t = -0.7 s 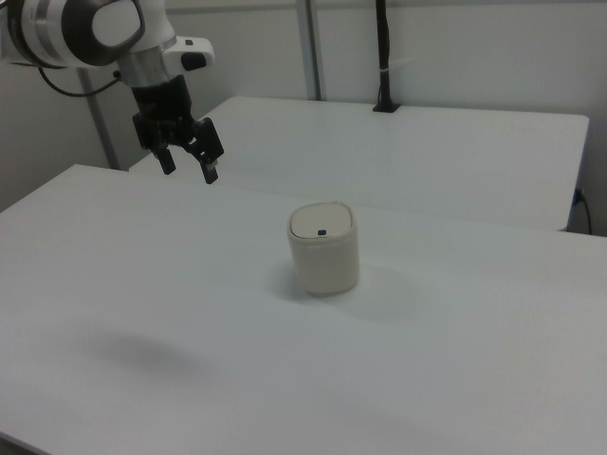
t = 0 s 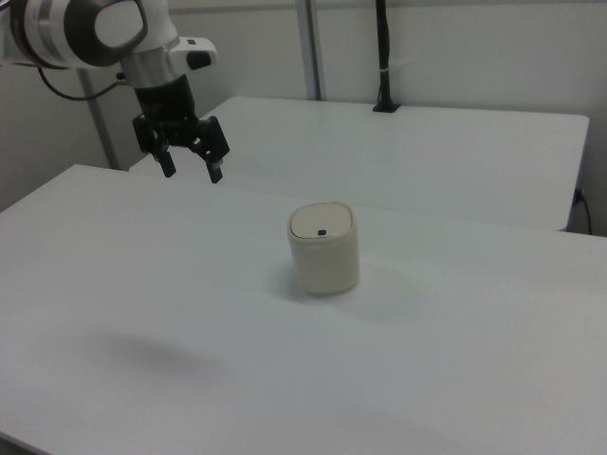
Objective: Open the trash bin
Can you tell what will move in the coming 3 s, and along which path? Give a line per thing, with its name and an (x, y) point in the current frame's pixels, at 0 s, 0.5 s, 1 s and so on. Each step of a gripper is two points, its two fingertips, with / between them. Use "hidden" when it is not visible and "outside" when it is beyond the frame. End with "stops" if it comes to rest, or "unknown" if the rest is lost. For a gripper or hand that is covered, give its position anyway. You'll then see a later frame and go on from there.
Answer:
small cream trash bin: (323, 247) (323, 247) (323, 247) (324, 247) (325, 246) (323, 234) (323, 234)
gripper: (217, 180)/(175, 175) (267, 186)/(243, 186) (311, 206)/(310, 206) (325, 231)/(324, 231) (328, 221)/(327, 221) (294, 173)/(293, 172) (240, 180)/(208, 168)

